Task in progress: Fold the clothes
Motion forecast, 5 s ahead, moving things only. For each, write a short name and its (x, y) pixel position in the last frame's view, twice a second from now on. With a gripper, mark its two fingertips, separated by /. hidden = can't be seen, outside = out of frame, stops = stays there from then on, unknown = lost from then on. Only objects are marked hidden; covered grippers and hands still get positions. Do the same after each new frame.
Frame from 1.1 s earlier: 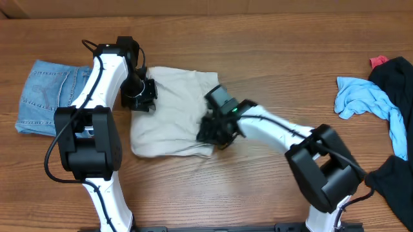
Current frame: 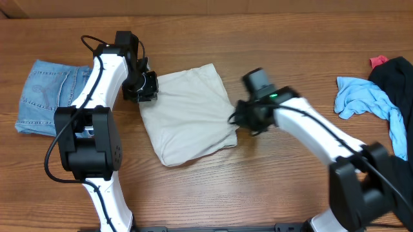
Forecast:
folded beige garment: (188, 115) (200, 112) (212, 110) (220, 112) (219, 112) (219, 118) (170, 100) (116, 93) (83, 102) stops
robot's left gripper: (151, 99)/(156, 98) (150, 99)/(155, 98) (149, 99)/(154, 97) (156, 109)/(179, 100) (184, 98)/(206, 98) (213, 108)/(214, 108) (168, 91)/(170, 91) (68, 85)/(69, 84) (12, 107)/(43, 90) (44, 77)/(47, 75) (111, 87)/(149, 91)
robot's right gripper: (237, 121)/(244, 123) (188, 114)/(189, 113) (237, 126)/(237, 126) (241, 129)/(242, 129) (244, 129)/(245, 129) (245, 130)/(247, 131) (250, 105)/(262, 107) (255, 103)/(267, 104) (259, 116)/(272, 117) (259, 106)/(274, 107) (273, 88)/(310, 83)

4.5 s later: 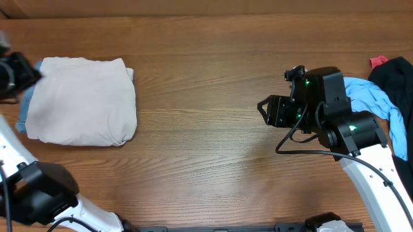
robot's left gripper: (44, 77)/(47, 75) (111, 87)/(149, 91) (95, 98)/(144, 96) (94, 98)/(143, 96) (94, 98)/(143, 96) (94, 98)/(143, 96) (94, 98)/(143, 96) (93, 99)/(142, 97) (59, 94)/(109, 87) (101, 128)/(140, 130) (118, 136)/(153, 140)
robot's right gripper: (259, 106)/(274, 107) (273, 88)/(310, 83) (284, 96)/(323, 89) (298, 90)/(340, 84) (289, 128)/(324, 119) (285, 137)/(318, 129) (281, 137)/(313, 127) stops

